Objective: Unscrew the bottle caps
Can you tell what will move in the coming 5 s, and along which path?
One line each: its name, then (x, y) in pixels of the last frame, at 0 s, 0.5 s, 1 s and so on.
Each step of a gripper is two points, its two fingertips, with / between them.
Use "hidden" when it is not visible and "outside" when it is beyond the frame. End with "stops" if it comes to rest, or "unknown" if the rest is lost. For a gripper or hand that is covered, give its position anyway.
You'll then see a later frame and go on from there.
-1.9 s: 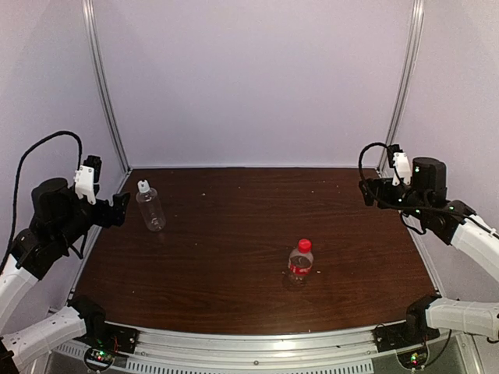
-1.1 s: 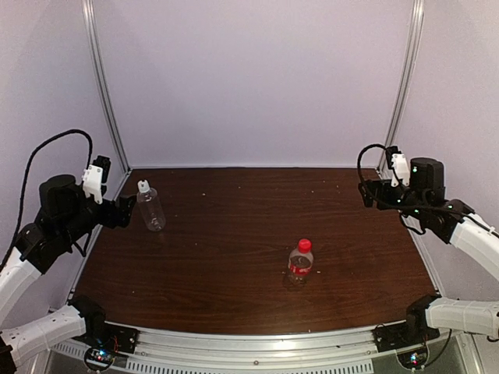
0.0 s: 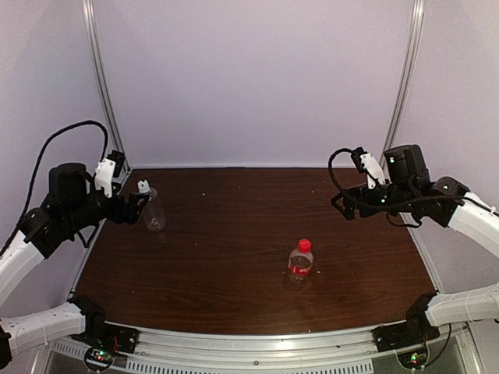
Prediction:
clear cola bottle with red label: (300, 263) (300, 263) (300, 263) (298, 261) (280, 224) (259, 218) (250, 217) (248, 215) (247, 216) (251, 214) (251, 214)
red bottle cap: (305, 245) (305, 245) hidden (303, 241) (292, 200) (275, 188) (268, 186) (265, 184) (258, 181) (257, 177) (257, 176)
robot's left gripper: (122, 187)/(148, 198) (129, 189)/(154, 200) (130, 191)/(155, 202) (136, 192)/(160, 204) (187, 199)/(206, 221) (234, 208)/(252, 236) (246, 205)/(261, 230) (250, 209)/(261, 228) (249, 208)/(261, 224) (254, 206)/(264, 220) (255, 207)/(265, 220)
robot's right gripper: (332, 202)/(358, 193) (297, 240)/(318, 224) (294, 253)/(305, 243) (294, 248)/(301, 242) (281, 203)/(288, 197) (263, 194)/(268, 190) (256, 192)/(260, 188) (253, 193)/(257, 190) (248, 189)/(263, 180) (256, 160)/(269, 156) (248, 169)/(258, 164)

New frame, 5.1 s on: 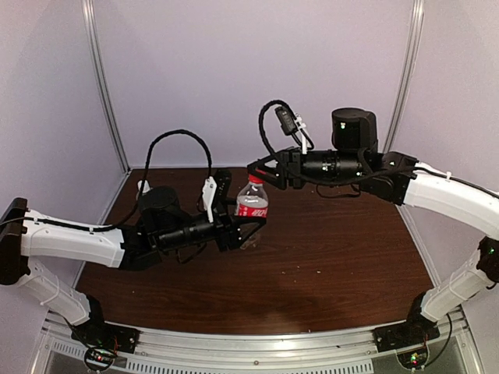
clear cola bottle with red label: (251, 214) (251, 214) (250, 221) (248, 232) (250, 229) (247, 214) (242, 211) (239, 210) stops
red bottle cap: (257, 176) (257, 176) (257, 183) (253, 190) (255, 189) (252, 177) (248, 175) (246, 174) stops
robot's left gripper: (255, 207)/(265, 220) (255, 207)/(265, 220) (254, 212)/(262, 227) (261, 228)/(257, 248) (260, 223)/(261, 241) (249, 207)/(260, 218) (242, 205)/(255, 216) stops
robot's right gripper: (247, 170)/(257, 166) (246, 174)/(250, 172) (244, 181)/(248, 178) (246, 198)/(240, 190) (250, 188)/(245, 171) (254, 146)/(272, 144) (237, 176)/(252, 174) (234, 176)/(248, 174) (235, 175)/(247, 174) (235, 173)/(245, 171) (236, 171)/(242, 169)

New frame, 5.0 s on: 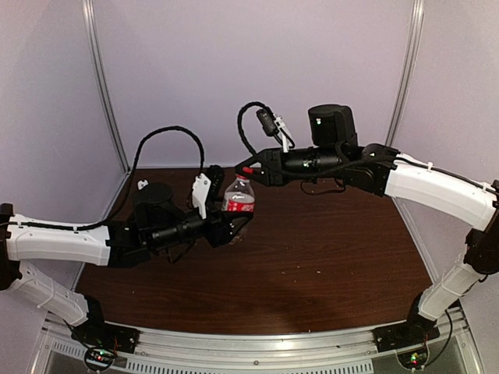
clear cola bottle with red label: (238, 210) (243, 222) (243, 226) (240, 216) (238, 213) (235, 211) (235, 211) (234, 213) (233, 216) (239, 233) (236, 224)
red bottle cap: (245, 172) (251, 182) (251, 185) (247, 178) (244, 177) (242, 174) (242, 174) (242, 175) (242, 179) (248, 192) (244, 186)
robot's left gripper: (239, 203)/(252, 215) (253, 218)/(256, 235) (252, 218)/(255, 235) (245, 207)/(254, 222) (240, 206)/(251, 219) (237, 203)/(249, 216) (236, 202)/(249, 216) (236, 202)/(249, 216) (237, 208)/(248, 223) (249, 226)/(251, 244) (244, 215)/(249, 232)
robot's right gripper: (236, 171)/(242, 169) (247, 188)/(244, 181) (246, 189)/(240, 176) (253, 144)/(266, 141) (232, 165)/(252, 163) (232, 169)/(245, 167) (231, 169)/(243, 168) (232, 172)/(239, 171) (232, 178)/(237, 175) (244, 196)/(239, 189) (246, 181)/(246, 171)

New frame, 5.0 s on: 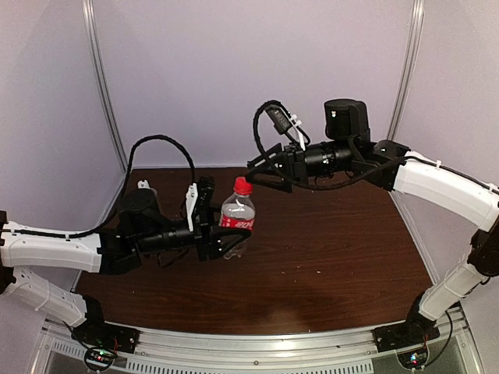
clear cola bottle with red label: (236, 224) (237, 212) (237, 211) (235, 210) (235, 210) (235, 219) (238, 233) (236, 227) (235, 219) (235, 213) (235, 213)
red bottle cap: (243, 185) (244, 175) (244, 174) (242, 171) (243, 172) (245, 180) (246, 192) (244, 187) (242, 181) (242, 175) (242, 175)
robot's left gripper: (243, 215)/(249, 232) (240, 204)/(250, 218) (239, 203)/(250, 217) (236, 202)/(249, 215) (236, 202)/(248, 215) (242, 213)/(250, 229) (250, 228)/(250, 246) (244, 216)/(249, 233) (239, 206)/(248, 220) stops
robot's right gripper: (246, 177)/(249, 167) (244, 153)/(262, 152) (233, 166)/(248, 165) (231, 171)/(241, 170) (232, 172)/(238, 170) (235, 184)/(236, 179) (244, 199)/(238, 190) (245, 184)/(244, 171) (243, 159)/(256, 156) (231, 167)/(244, 167) (231, 172)/(239, 171)

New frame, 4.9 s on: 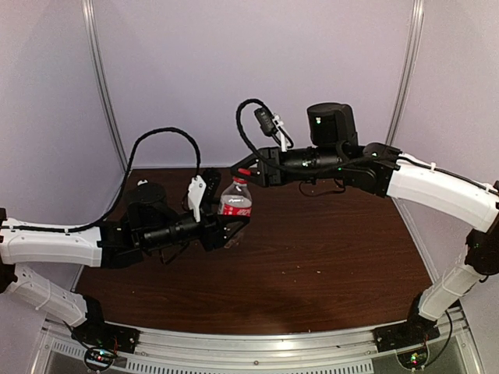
clear cola bottle with red label: (235, 213) (235, 214) (234, 226) (235, 241) (235, 235) (234, 221) (234, 216) (233, 215) (232, 215) (232, 214) (232, 226)
red bottle cap: (242, 175) (242, 177) (243, 189) (244, 201) (243, 195) (240, 182) (239, 179) (238, 178) (238, 178) (237, 178) (239, 188)
robot's left gripper: (237, 205)/(248, 218) (237, 206)/(248, 219) (240, 213)/(248, 229) (247, 237)/(246, 255) (245, 227)/(248, 245) (239, 212)/(247, 225) (236, 209)/(247, 221) (234, 208)/(246, 220) (234, 208)/(246, 220) (233, 207)/(245, 219) (240, 220)/(246, 235)
robot's right gripper: (231, 171)/(239, 171) (232, 172)/(238, 171) (233, 184)/(234, 179) (241, 209)/(235, 201) (238, 198)/(236, 182) (235, 168)/(250, 163) (231, 165)/(247, 164) (228, 171)/(241, 170) (227, 173)/(237, 172) (228, 173)/(234, 173) (230, 188)/(230, 182)

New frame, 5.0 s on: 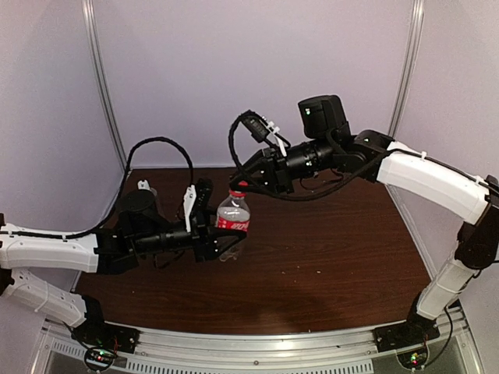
clear cola bottle with red label: (232, 226) (235, 241) (235, 236) (235, 218) (234, 214) (234, 213) (231, 222) (231, 238) (232, 240) (232, 227) (232, 216)
red bottle cap: (239, 188) (242, 201) (242, 197) (240, 179) (240, 176) (240, 176) (238, 184) (239, 198) (239, 199) (238, 187) (238, 177)
robot's left gripper: (240, 220)/(246, 235) (246, 236)/(246, 253) (245, 229)/(247, 247) (241, 209)/(248, 224) (237, 207)/(247, 219) (236, 207)/(247, 219) (237, 213)/(245, 228) (243, 238)/(241, 256) (241, 231)/(242, 249) (237, 214)/(243, 229) (237, 208)/(246, 221)
robot's right gripper: (230, 188)/(230, 182) (238, 205)/(231, 197) (240, 204)/(237, 187) (237, 165)/(251, 159) (229, 173)/(240, 171) (230, 173)/(237, 171) (228, 182)/(230, 176) (236, 211)/(228, 201) (239, 214)/(231, 195) (238, 172)/(246, 160) (228, 167)/(244, 163)

